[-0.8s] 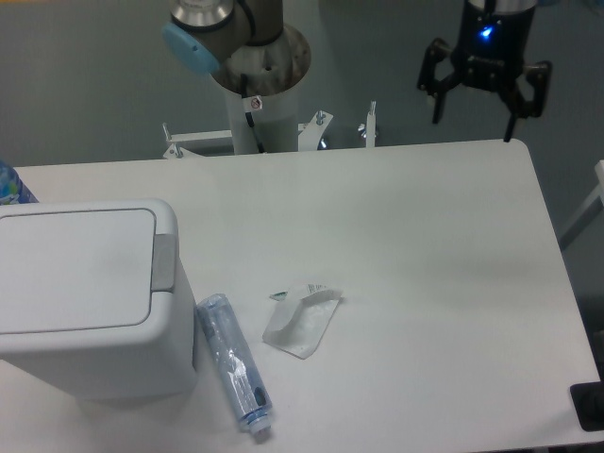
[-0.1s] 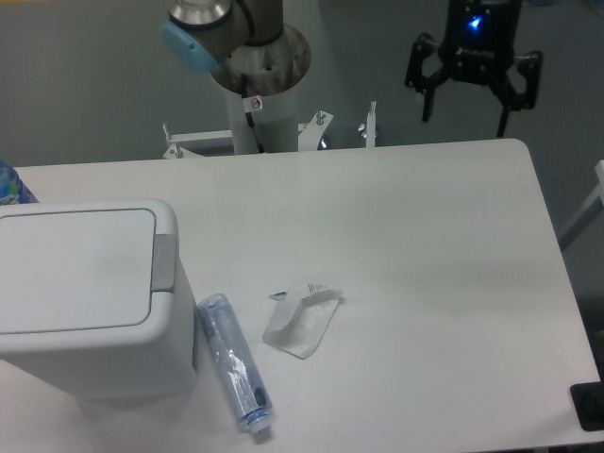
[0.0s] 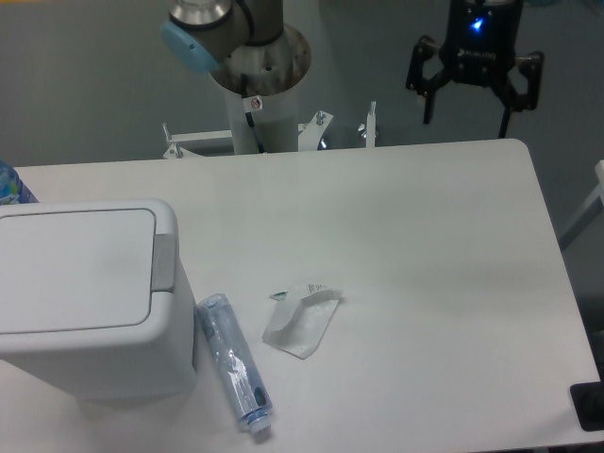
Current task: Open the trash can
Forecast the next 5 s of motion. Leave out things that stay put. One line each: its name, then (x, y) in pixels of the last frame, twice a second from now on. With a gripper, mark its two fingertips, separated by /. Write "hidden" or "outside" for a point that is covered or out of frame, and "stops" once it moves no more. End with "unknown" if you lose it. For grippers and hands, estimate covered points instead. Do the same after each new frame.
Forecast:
white trash can lid: (75, 270) (75, 270) (75, 270) (75, 270) (75, 270) (75, 270) (75, 270) (75, 270) (74, 269) (43, 263) (6, 258)
gripper: (500, 131)/(431, 120) (466, 164)/(395, 155) (376, 229)/(301, 227) (283, 248)/(209, 244) (257, 258)/(185, 252) (246, 262)/(174, 256) (238, 268)/(167, 261) (239, 269)/(168, 262) stops

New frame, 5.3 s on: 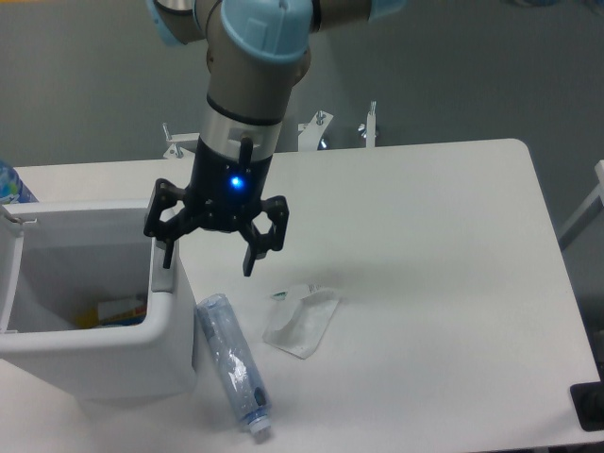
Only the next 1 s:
gripper: (242, 271)/(168, 263) (330, 256)/(253, 254) (442, 214)/(366, 226)

